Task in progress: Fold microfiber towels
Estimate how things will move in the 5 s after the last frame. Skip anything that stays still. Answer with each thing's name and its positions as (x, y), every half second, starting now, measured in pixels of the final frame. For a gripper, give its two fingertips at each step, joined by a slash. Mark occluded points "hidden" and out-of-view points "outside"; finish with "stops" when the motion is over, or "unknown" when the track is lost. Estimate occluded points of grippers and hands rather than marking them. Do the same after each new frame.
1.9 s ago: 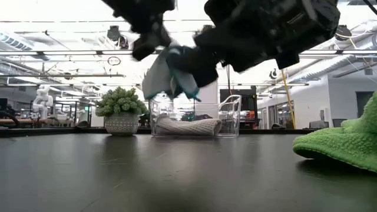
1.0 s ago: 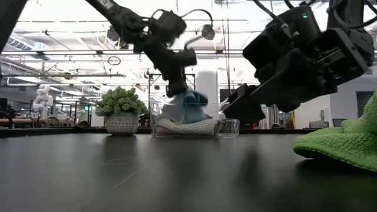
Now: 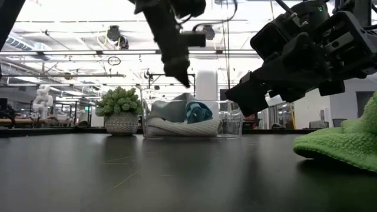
light blue microfiber towel: (182, 110) (182, 110) (181, 115) (180, 115) (180, 115) (178, 115) (173, 115) stops
clear plastic bin: (192, 116) (192, 116) (192, 116) (193, 116) (192, 116) (188, 116) (183, 115) stops
white waffle towel: (183, 128) (183, 128) (183, 128) (183, 128) (182, 128) (179, 128) (173, 128) stops
left gripper: (187, 88)/(190, 86) (185, 92)/(187, 91) (164, 113)/(168, 111) (174, 87)/(176, 85) (164, 100)/(167, 98) (162, 107)/(165, 106) (175, 97)/(178, 95) (175, 107)/(178, 106) (178, 99)/(182, 97) outside outside
right gripper: (226, 94)/(243, 115) (229, 94)/(245, 114) (221, 96)/(224, 92) (217, 88)/(220, 85) (217, 87)/(219, 84) (215, 86)/(218, 83) (213, 85)/(216, 82) (212, 82)/(215, 79) (213, 82)/(216, 79) (216, 77)/(219, 74) (235, 55)/(238, 52)

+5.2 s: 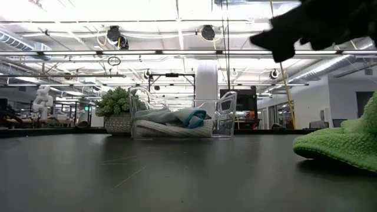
left gripper: outside (81, 39)/(85, 36) (81, 69)/(74, 40) (82, 51)/(76, 31) (65, 32)/(74, 29) (72, 32)/(75, 29) (79, 30)/(76, 31) (80, 24)/(76, 36) (77, 18)/(76, 36) (72, 7)/(81, 25) (81, 9)/(94, 15)
right gripper: (250, 40)/(253, 37) (278, 29)/(280, 25) (297, 29)/(299, 25) (305, 26)/(311, 36) (314, 25)/(327, 17) (315, 29)/(329, 14) (315, 33)/(328, 16) (315, 36)/(329, 18) (312, 37)/(326, 17) (324, 27)/(336, 8) (330, 18)/(343, 7)

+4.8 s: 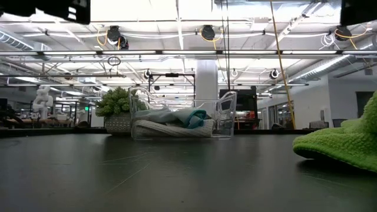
green microfiber towel: (350, 141) (350, 141) (350, 141) (350, 141) (350, 141) (350, 141) (350, 141) (350, 141) (349, 146) (333, 113) (312, 89)
left gripper: (74, 0)/(90, 11) (91, 23)/(102, 21) (109, 45)/(114, 32) (161, 46)/(150, 23) (235, 35)/(202, 6) (299, 37)/(259, 12) (351, 53)/(323, 29) (367, 72)/(369, 48) (367, 121)/(376, 106) (317, 77)/(323, 69) (269, 31)/(271, 25)
right gripper: (340, 15)/(353, 0) (314, 24)/(327, 18) (288, 33)/(301, 35) (280, 45)/(290, 41) (284, 55)/(291, 39) (289, 50)/(301, 37) (292, 50)/(305, 38) (296, 48)/(310, 36) (303, 45)/(316, 31) outside (315, 50)/(327, 38)

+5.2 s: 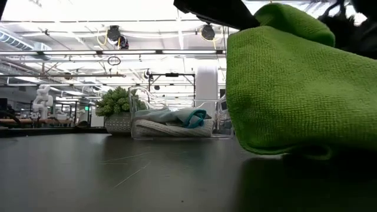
green microfiber towel: (304, 88) (302, 89) (299, 90) (297, 91) (277, 91) (256, 89) (233, 80) (204, 82) (199, 115) (198, 147) (186, 151)
left gripper: (259, 30)/(262, 25) (254, 33)/(257, 28) (250, 36)/(252, 31) (245, 39)/(247, 34) (229, 24)/(231, 19) (212, 10)/(216, 6) (197, 3)/(201, 2) outside outside outside (135, 95)/(147, 93)
right gripper: (315, 50)/(327, 38) (320, 60)/(330, 52) (325, 70)/(334, 66) (330, 79)/(337, 79) (301, 53)/(306, 51) (280, 29)/(283, 25) (288, 14)/(291, 11) (322, 9)/(326, 5) (342, 11)/(347, 11) (343, 13)/(350, 18) outside

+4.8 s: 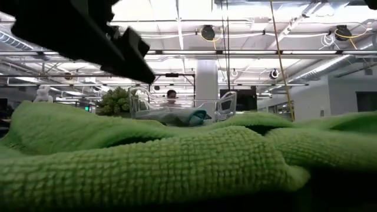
green microfiber towel: (186, 151) (186, 151) (186, 151) (186, 151) (186, 151) (197, 146) (238, 137) (247, 136) (247, 138) (249, 139) (254, 139)
left gripper: (144, 80)/(154, 79) (120, 117)/(136, 114) (96, 125)/(125, 122) (86, 125)/(121, 122) (83, 126)/(119, 122) (82, 127)/(119, 123) (96, 133)/(126, 127) (114, 126)/(139, 119) (132, 116)/(153, 106) (148, 114)/(166, 102) (163, 124)/(180, 110)
right gripper: outside (281, 92)/(285, 88) (290, 117)/(298, 117) (290, 124)/(298, 126) (287, 124)/(294, 126) (286, 124)/(291, 126) (276, 107)/(281, 108) (283, 102)/(287, 103) (294, 101)/(299, 102) (305, 102)/(313, 101) (316, 106)/(330, 103)

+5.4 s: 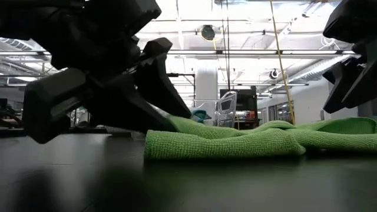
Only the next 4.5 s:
green microfiber towel: (258, 139) (250, 128) (236, 109) (236, 101) (237, 93) (229, 81) (220, 68) (211, 67) (213, 71) (215, 76)
left gripper: (176, 132)/(190, 116) (195, 103)/(193, 95) (198, 52)/(197, 45) (191, 32)/(191, 26) (185, 13)/(186, 8) outside outside outside outside outside
right gripper: (324, 110)/(343, 104) (327, 107)/(348, 103) (331, 109)/(353, 106) (325, 91)/(340, 90) (319, 73)/(326, 74) outside outside outside outside outside

